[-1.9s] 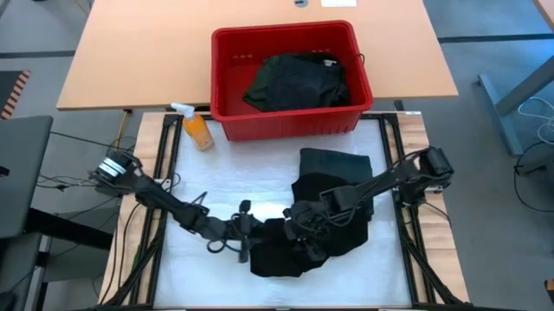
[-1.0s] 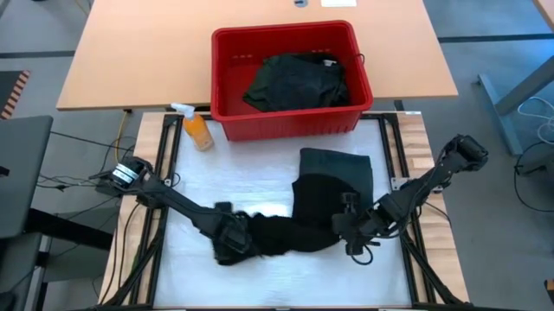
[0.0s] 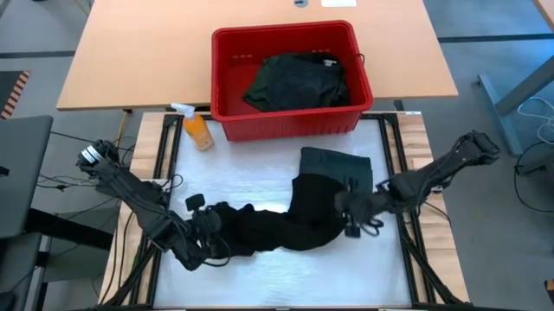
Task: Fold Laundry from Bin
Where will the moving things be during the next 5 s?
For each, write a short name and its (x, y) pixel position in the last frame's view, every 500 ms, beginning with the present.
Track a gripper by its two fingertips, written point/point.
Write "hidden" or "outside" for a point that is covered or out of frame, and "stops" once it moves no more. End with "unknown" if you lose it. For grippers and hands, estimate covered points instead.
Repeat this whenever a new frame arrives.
black t-shirt: (284, 221) (285, 221) (284, 222) (284, 225) (284, 228) (285, 228) (280, 221) (262, 176) (257, 162) (265, 206) (262, 216)
left gripper: (221, 240)/(222, 236) (241, 235)/(235, 223) (243, 239)/(242, 233) (244, 245)/(245, 241) (242, 246)/(244, 243) (239, 243)/(241, 240) (229, 228)/(229, 225) (198, 169)/(197, 166) (195, 166)/(193, 162) (218, 227)/(218, 224) (227, 257)/(228, 254)
right gripper: (338, 219)/(337, 208) (329, 206)/(326, 194) (333, 211)/(331, 204) (337, 219)/(335, 215) (338, 222)/(337, 219) (338, 221)/(337, 217) (345, 200)/(343, 196) (361, 126)/(362, 122) (347, 143)/(346, 139) (344, 203)/(343, 200) (345, 235)/(345, 232)

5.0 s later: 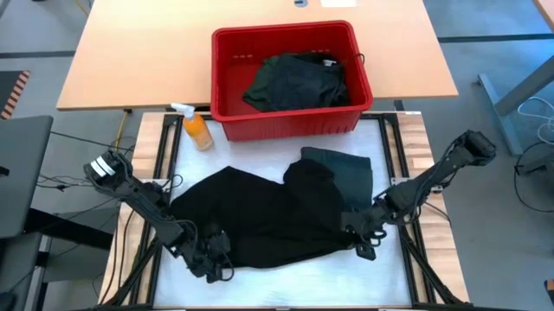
left gripper: (227, 257)/(228, 254) (229, 255)/(230, 251) (237, 260)/(240, 254) (254, 250)/(260, 241) (270, 239)/(279, 228) (275, 240)/(284, 231) (284, 239)/(288, 234) (266, 245)/(267, 242) (240, 252)/(241, 249) (230, 254)/(230, 250) (230, 255)/(230, 252)
right gripper: (345, 235)/(345, 232) (344, 235)/(343, 232) (344, 235)/(343, 232) (344, 235)/(343, 232) (344, 235)/(343, 232) (344, 235)/(343, 232) (343, 237)/(341, 230) (341, 238)/(338, 228) (334, 240)/(330, 227) (324, 240)/(321, 228) (319, 235)/(317, 229)

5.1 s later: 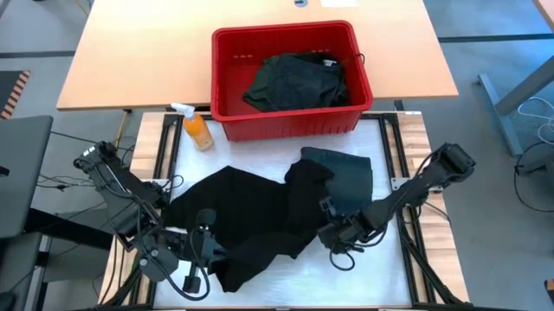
black t-shirt: (253, 218) (255, 190) (272, 207) (289, 223) (271, 143) (262, 124) (266, 161) (269, 198) (269, 214) stops
left gripper: (229, 256)/(229, 252) (196, 186)/(196, 182) (185, 185)/(185, 181) (174, 185)/(174, 181) (136, 100)/(134, 95) (133, 96)/(131, 92) (158, 161)/(156, 157) (182, 225)/(181, 222) (223, 265)/(219, 253) (261, 275)/(256, 261) (267, 276)/(261, 266)
right gripper: (318, 233)/(317, 230) (332, 147)/(332, 143) (363, 159)/(363, 155) (394, 171)/(394, 167) (389, 100)/(390, 96) (363, 103)/(364, 99) (330, 170)/(330, 167) (296, 238)/(295, 234) (282, 264)/(280, 260) stops

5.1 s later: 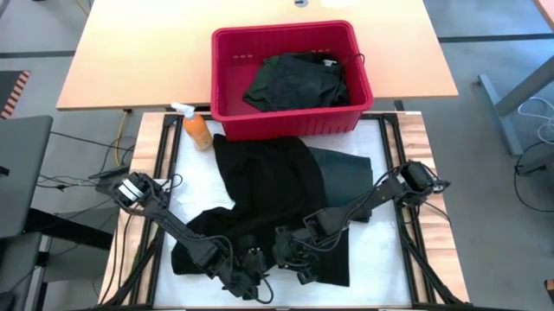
black t-shirt: (266, 216) (266, 216) (259, 221) (243, 231) (227, 241) (231, 239) (241, 233) (252, 238) stops
left gripper: (267, 276)/(261, 267) (266, 274)/(264, 270) (252, 290)/(251, 287) (218, 296)/(217, 293) (184, 302)/(183, 299) (186, 301)/(184, 297) (190, 297)/(188, 294) (190, 297)/(188, 294) (183, 300)/(181, 296) stops
right gripper: (281, 265)/(277, 257) (282, 265)/(277, 255) (298, 252)/(292, 240) (290, 219)/(286, 207) (283, 187)/(280, 175) (291, 181)/(290, 177) (327, 183)/(326, 180) (353, 225)/(351, 220) (351, 206)/(347, 195) (342, 198)/(340, 186) (337, 190)/(337, 186)

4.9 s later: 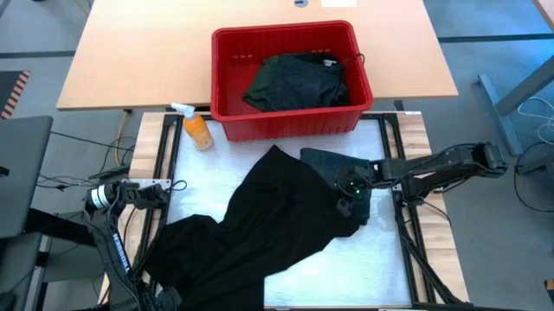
black t-shirt: (251, 238) (248, 235) (251, 231) (283, 234) (294, 232) (294, 231) (296, 232) (298, 233) (301, 239) stops
left gripper: (182, 300)/(180, 296) (188, 292)/(186, 289) (182, 296)/(180, 293) (171, 269)/(170, 265) (184, 245)/(182, 242) (192, 243)/(190, 240) (185, 253)/(184, 250) (179, 264)/(179, 261) (175, 272)/(175, 269) (174, 277)/(174, 273) (176, 277)/(176, 274)
right gripper: (338, 192)/(337, 187) (337, 182)/(336, 179) (351, 176)/(350, 173) (369, 136)/(370, 132) (371, 147)/(371, 143) (367, 164)/(366, 161) (367, 163)/(366, 159) (366, 161)/(365, 158) (362, 169)/(361, 166) (353, 174)/(352, 167) (350, 174)/(348, 162)

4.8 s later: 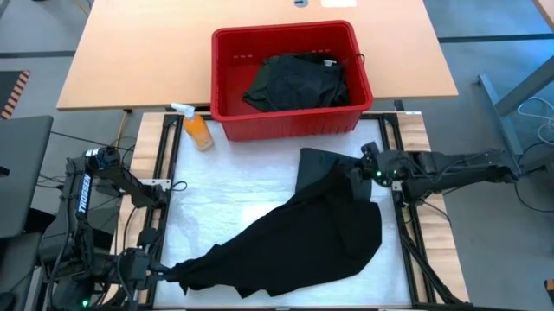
black t-shirt: (301, 243) (302, 238) (302, 238) (302, 238) (300, 233) (297, 229) (297, 230) (297, 230) (297, 230) (297, 226) (299, 215)
left gripper: (176, 277)/(176, 274) (176, 277)/(176, 274) (176, 277)/(176, 274) (176, 277)/(176, 274) (177, 276)/(177, 273) (177, 276)/(177, 272) (177, 277)/(177, 274) (177, 279)/(177, 276) (177, 279)/(177, 276) (176, 274)/(176, 271) (173, 263)/(172, 260)
right gripper: (346, 175)/(345, 162) (356, 173)/(353, 161) (345, 167)/(343, 155) (333, 162)/(331, 156) (339, 156)/(336, 152) (342, 155)/(339, 149) (345, 164)/(342, 155) (348, 170)/(345, 161) (342, 166)/(340, 160) (350, 161)/(348, 156) (378, 152)/(377, 148)

